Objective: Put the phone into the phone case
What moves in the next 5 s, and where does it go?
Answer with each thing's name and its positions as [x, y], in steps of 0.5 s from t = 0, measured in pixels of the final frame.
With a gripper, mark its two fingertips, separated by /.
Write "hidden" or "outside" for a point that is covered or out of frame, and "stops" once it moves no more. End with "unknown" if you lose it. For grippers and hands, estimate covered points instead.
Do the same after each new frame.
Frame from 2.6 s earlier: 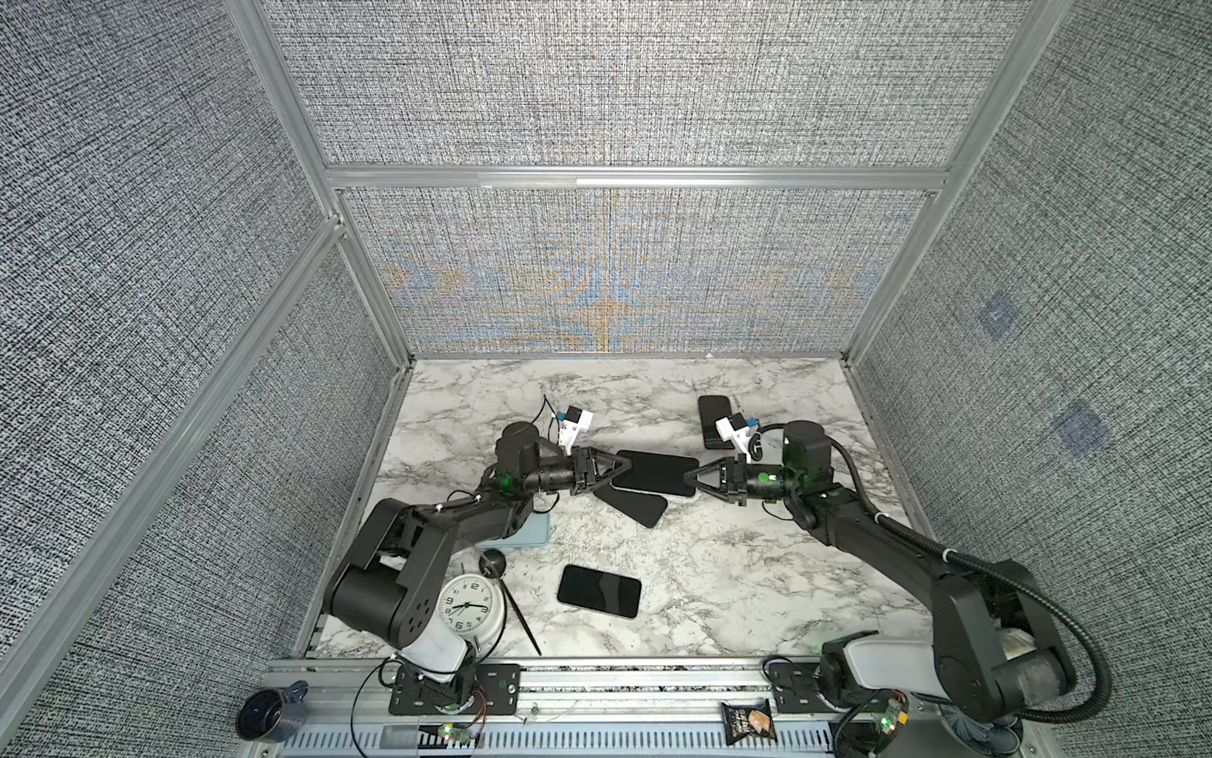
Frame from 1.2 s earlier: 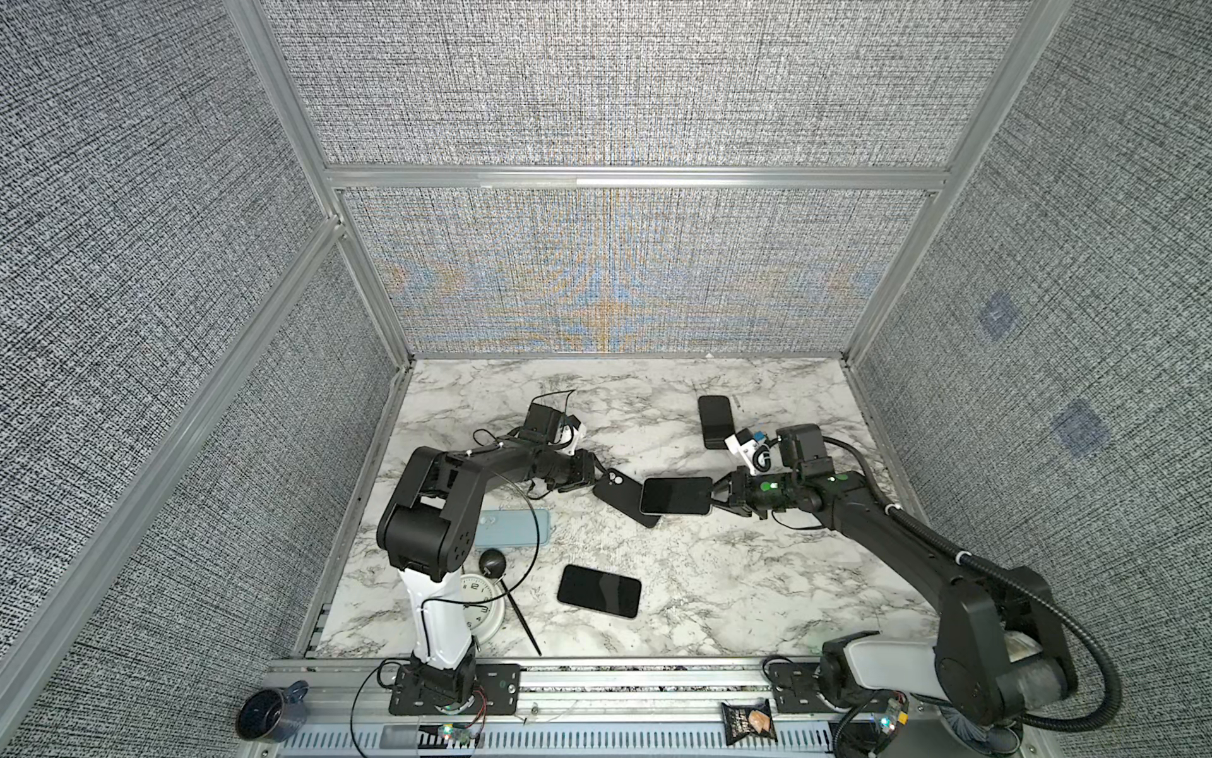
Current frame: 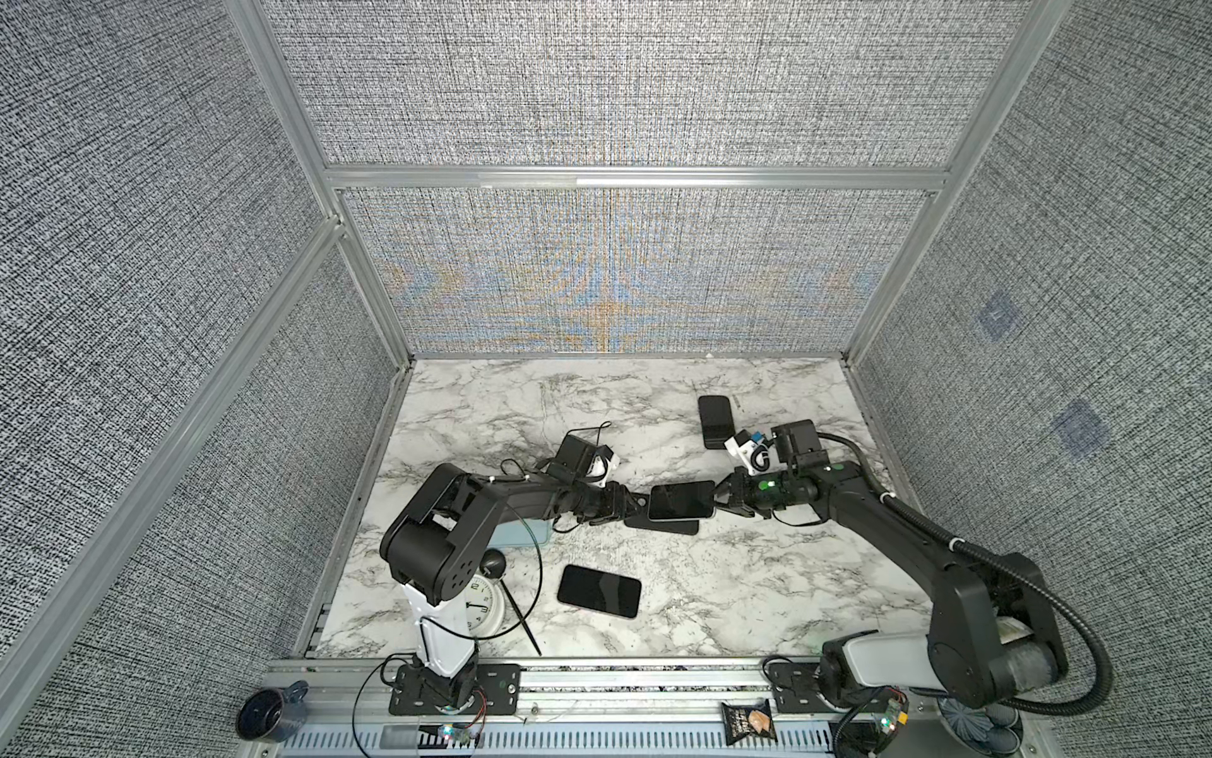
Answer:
black smartphone: [682, 500] [672, 500] [665, 502] [662, 504] [659, 506] [653, 506] [644, 506] [645, 509] stops
robot's right gripper: [703, 500]/[705, 501] [693, 498]/[695, 500] [686, 501]/[688, 503] [687, 508]/[688, 509] [683, 506]/[685, 508] [679, 507]/[681, 509] [667, 508]/[669, 509] [665, 508]/[672, 512] [664, 509]/[680, 514] [669, 507]/[693, 510] [682, 517]/[702, 519]

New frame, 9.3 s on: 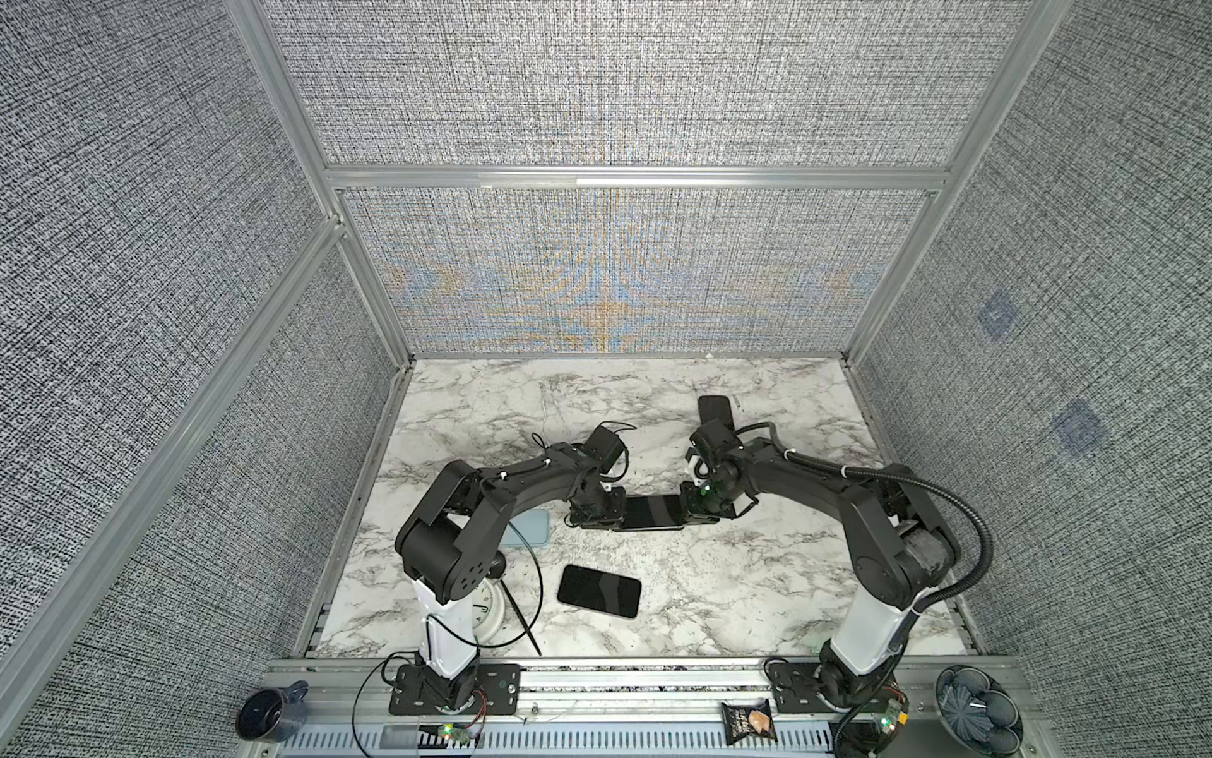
robot's left gripper: [612, 527]/[620, 527] [611, 527]/[620, 527] [610, 528]/[618, 527] [610, 528]/[618, 527] [608, 528]/[617, 527] [611, 517]/[623, 516] [616, 528]/[637, 527] [622, 537]/[642, 535] [619, 542]/[640, 540] [627, 531]/[646, 528] [634, 505]/[652, 502]
robot's right gripper: [680, 524]/[684, 524] [681, 526]/[683, 526] [679, 526]/[681, 527] [679, 527]/[681, 527] [678, 528]/[680, 528] [674, 511]/[679, 511] [666, 485]/[683, 486] [660, 491]/[676, 491] [665, 513]/[680, 513] [676, 530]/[689, 530] [677, 528]/[688, 529]

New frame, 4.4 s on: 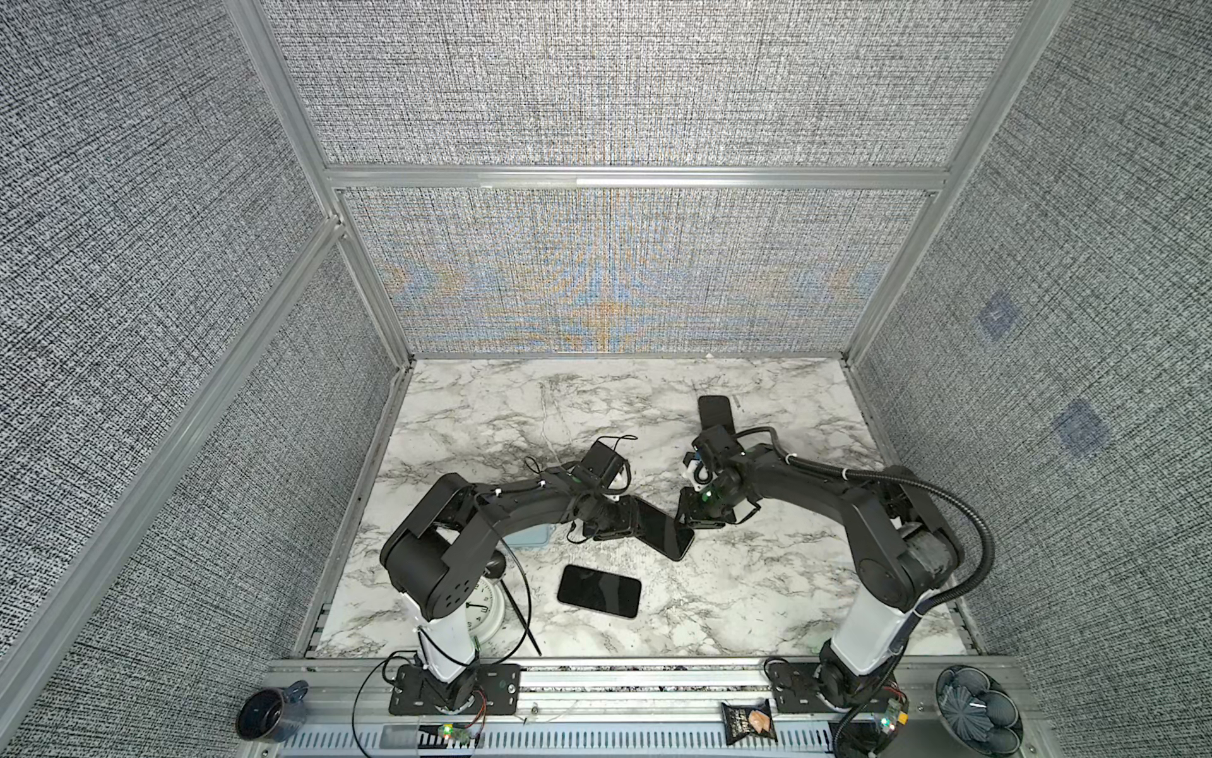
robot's left gripper: [625, 534]/[644, 531] [635, 509]/[652, 506] [633, 509]/[651, 506] [636, 538]/[656, 533] stops
robot's right gripper: [676, 526]/[689, 527] [677, 530]/[689, 530] [673, 537]/[684, 539] [686, 543]/[696, 544] [683, 544]/[691, 544] [681, 548]/[686, 549] [681, 549]/[685, 550] [680, 551]/[684, 551] [681, 552]/[684, 553] [667, 554]/[669, 554] [678, 546]/[684, 546]

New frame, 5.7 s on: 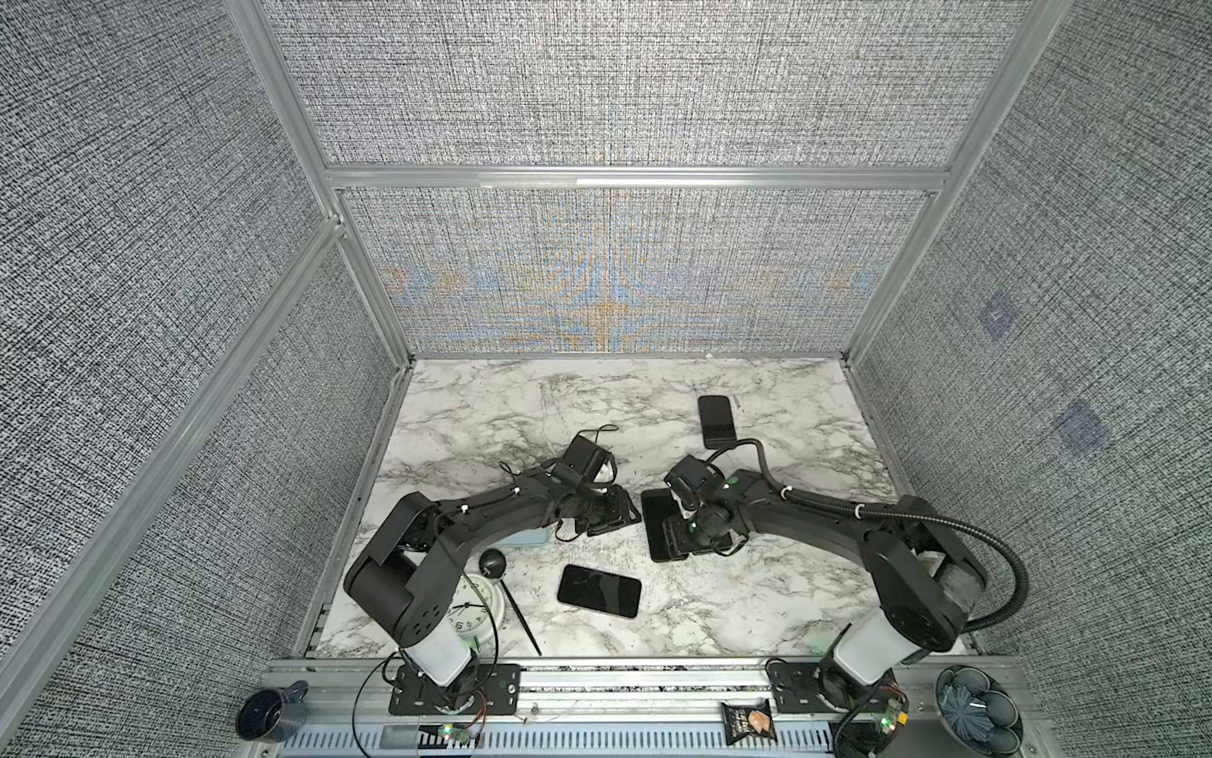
black smartphone: [665, 525] [665, 525] [665, 525] [665, 525] [666, 525] [668, 524] [675, 512] [679, 464] [678, 426] stops
black phone case: [665, 525] [665, 525] [665, 525] [665, 525] [666, 525] [668, 524] [675, 512] [679, 466] [678, 428] stops
robot's left gripper: [620, 525]/[639, 519] [604, 524]/[631, 515] [592, 528]/[623, 518] [585, 532]/[617, 522] [582, 534]/[614, 523] [582, 535]/[614, 524] [582, 533]/[614, 521] [581, 502]/[614, 492] [577, 486]/[610, 475] stops
robot's right gripper: [669, 549]/[699, 545] [659, 546]/[691, 540] [656, 544]/[694, 537] [654, 539]/[701, 534] [648, 540]/[693, 534] [654, 538]/[689, 534] [660, 529]/[695, 525] [667, 472]/[701, 472] [666, 435]/[697, 434] stops

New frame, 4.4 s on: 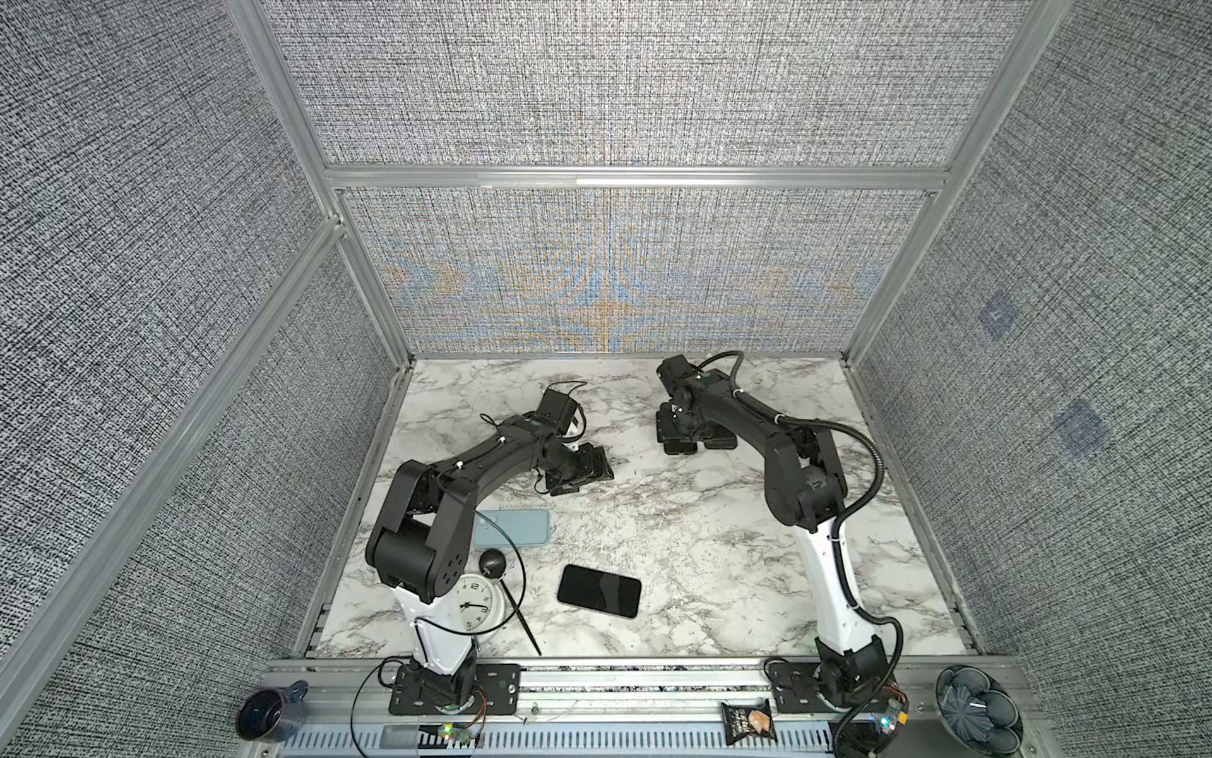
robot's left gripper: [580, 488]/[611, 476] [578, 490]/[610, 479] [577, 492]/[609, 481] [577, 491]/[609, 479] [564, 505]/[598, 494] [549, 535]/[583, 523] [541, 545]/[576, 531] stops
robot's right gripper: [666, 437]/[697, 435] [666, 435]/[696, 435] [665, 434]/[698, 433] [664, 427]/[700, 426] [661, 469]/[695, 456] [623, 571]/[639, 535] [611, 615]/[621, 568] stops

